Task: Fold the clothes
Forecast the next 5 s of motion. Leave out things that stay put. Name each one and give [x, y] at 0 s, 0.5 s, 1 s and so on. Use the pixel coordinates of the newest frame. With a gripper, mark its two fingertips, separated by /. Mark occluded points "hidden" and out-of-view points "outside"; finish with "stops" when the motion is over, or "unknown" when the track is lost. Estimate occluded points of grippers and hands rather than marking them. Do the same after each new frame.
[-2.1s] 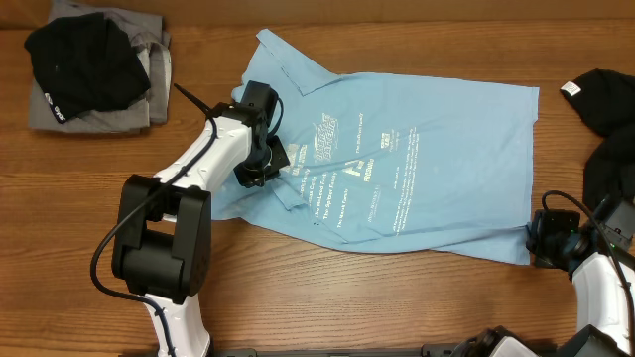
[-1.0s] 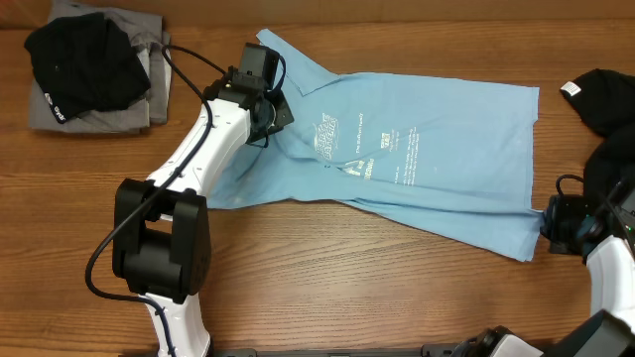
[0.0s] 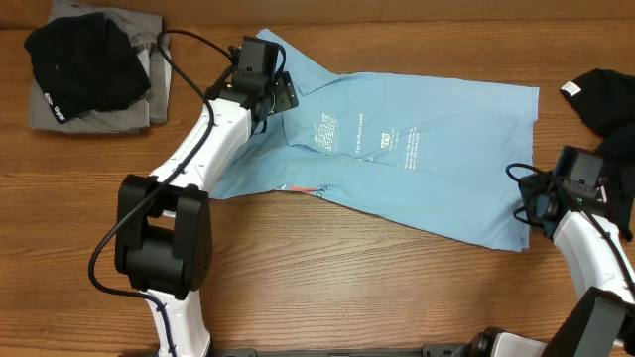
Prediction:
light blue t-shirt: [375, 145] [375, 145] [375, 145] [369, 147] [362, 155] [357, 162] [353, 164] [353, 164] [353, 166] [351, 177] [352, 181]
robot's left gripper: [249, 102]/[284, 91] [243, 145]/[263, 141] [255, 161]/[255, 161] [251, 169]/[251, 169] [220, 177]/[220, 176] [214, 198]/[215, 198] [214, 151]/[214, 151] [247, 184]/[248, 184] [247, 197]/[247, 197] [242, 217]/[242, 217] [226, 225]/[226, 225]
robot's right gripper: [531, 186]/[538, 207] [519, 184]/[531, 202] [491, 224]/[492, 225] [491, 233]/[492, 235] [491, 238]/[491, 238] [523, 257]/[523, 257] [515, 197]/[522, 207] [474, 229]/[480, 236] [469, 243]/[471, 245] [473, 264]/[473, 264] [505, 278]/[505, 278]

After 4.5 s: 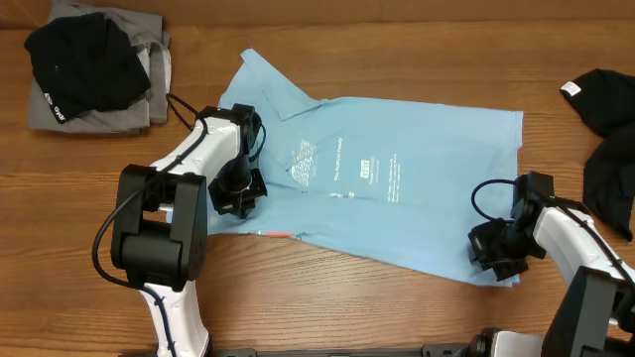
robot's left gripper: [242, 217]/[242, 217] [226, 225]/[226, 225] [238, 140]/[272, 125] [260, 119]/[291, 105] [266, 116]/[293, 102] [264, 121]/[292, 106] [268, 120]/[295, 105] [269, 117]/[295, 103] [275, 114]/[290, 105] [278, 112]/[287, 107] [280, 111]/[284, 109]
robot's right gripper: [473, 264]/[473, 264] [505, 278]/[505, 278] [515, 168]/[548, 211] [500, 173]/[535, 213] [499, 177]/[534, 216] [499, 176]/[534, 215] [499, 176]/[534, 215] [498, 176]/[533, 215] [494, 182]/[529, 221] stops

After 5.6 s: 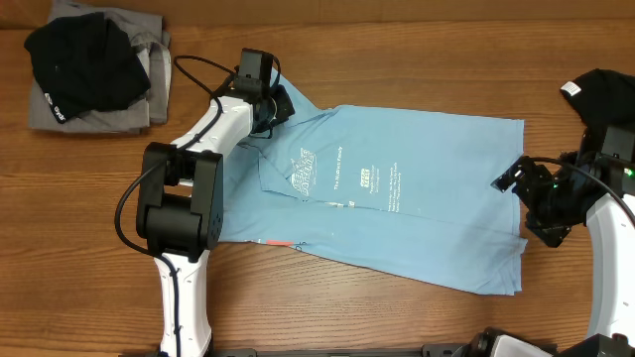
robot's left gripper: [281, 112]/[283, 111] [281, 108]/[282, 108] [281, 109]/[282, 109] [280, 110]/[282, 109] [281, 110]/[281, 110] [279, 103]/[279, 103] [277, 99]/[277, 99] [276, 103]/[277, 103] stops
robot's right gripper: [492, 184]/[526, 222] [493, 182]/[527, 220] [492, 182]/[527, 220] [493, 182]/[527, 220] [494, 179]/[528, 216] [503, 141]/[535, 175] [498, 117]/[525, 147] [496, 104]/[534, 124] [500, 117]/[529, 132] [505, 121]/[525, 131] [515, 128]/[517, 129]

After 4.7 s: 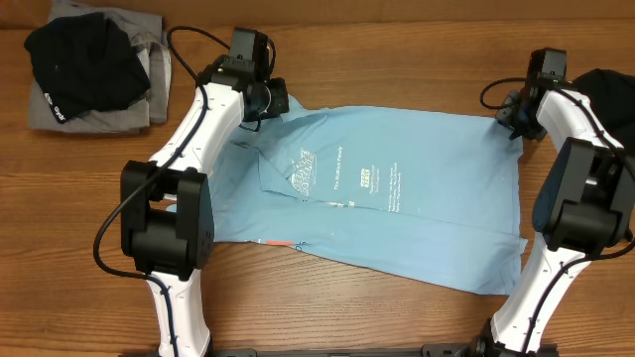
light blue t-shirt: [353, 185] [354, 192] [354, 198] [354, 204] [349, 212] [345, 217] stops
robot's left gripper: [275, 105]/[276, 105] [272, 106]/[272, 106] [263, 114]/[263, 114] [243, 149]/[244, 149] [217, 170]/[218, 170] [215, 193]/[215, 193] [213, 218]/[214, 218] [205, 221]/[220, 219] [229, 176]/[236, 175] [301, 184]/[302, 184] [297, 217]/[298, 217]
robot's right gripper: [509, 122]/[522, 129] [519, 136]/[519, 136] [528, 139]/[528, 139] [537, 160]/[537, 160] [526, 182]/[526, 182] [522, 220]/[522, 220] [527, 253]/[527, 253] [495, 235]/[525, 261] [469, 205]/[502, 233] [462, 234]/[466, 238] [459, 244]/[464, 248]

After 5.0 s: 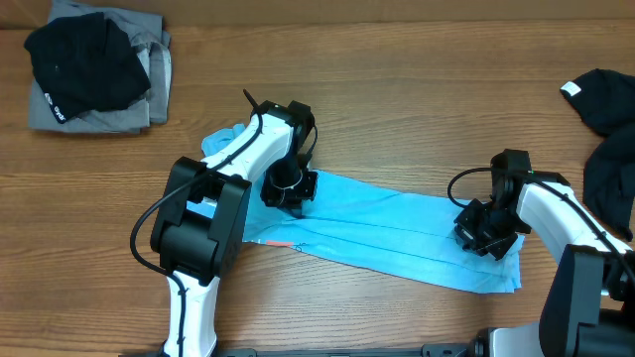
light blue t-shirt: [342, 219] [341, 219] [340, 219] [336, 216] [332, 214] [310, 206] [286, 205] [270, 209] stops
robot's left gripper: [297, 217]/[298, 217] [254, 218]/[255, 218] [219, 214]/[219, 214] [246, 183]/[253, 182] [231, 191]/[236, 190] [201, 191]/[204, 190] [176, 195]/[177, 194] [149, 184]/[155, 180] [131, 191]/[172, 166] stops
robot's right gripper: [459, 244]/[464, 248] [462, 258]/[466, 261] [486, 258]/[486, 258] [463, 221]/[476, 233] [460, 230]/[471, 241] [451, 212]/[460, 222] [450, 213]/[458, 223] [467, 193]/[494, 218] [437, 206]/[470, 234] [419, 209]/[446, 236] [407, 227]/[422, 239]

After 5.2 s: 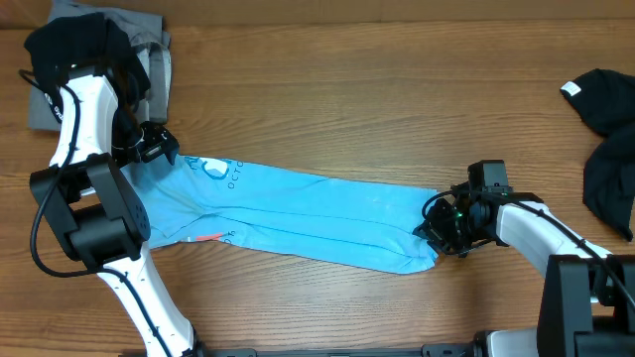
light blue t-shirt: [270, 209] [291, 214] [297, 212] [277, 212] stops
robot's right gripper: [416, 236]/[417, 236] [461, 239]/[461, 239] [440, 204]/[441, 204] [378, 208]/[379, 209] [351, 204]/[366, 211] [386, 190]/[407, 203] [377, 200]/[395, 209] [373, 198]/[377, 201] [338, 166]/[353, 175] [377, 200]/[406, 212] [362, 223]/[389, 230]

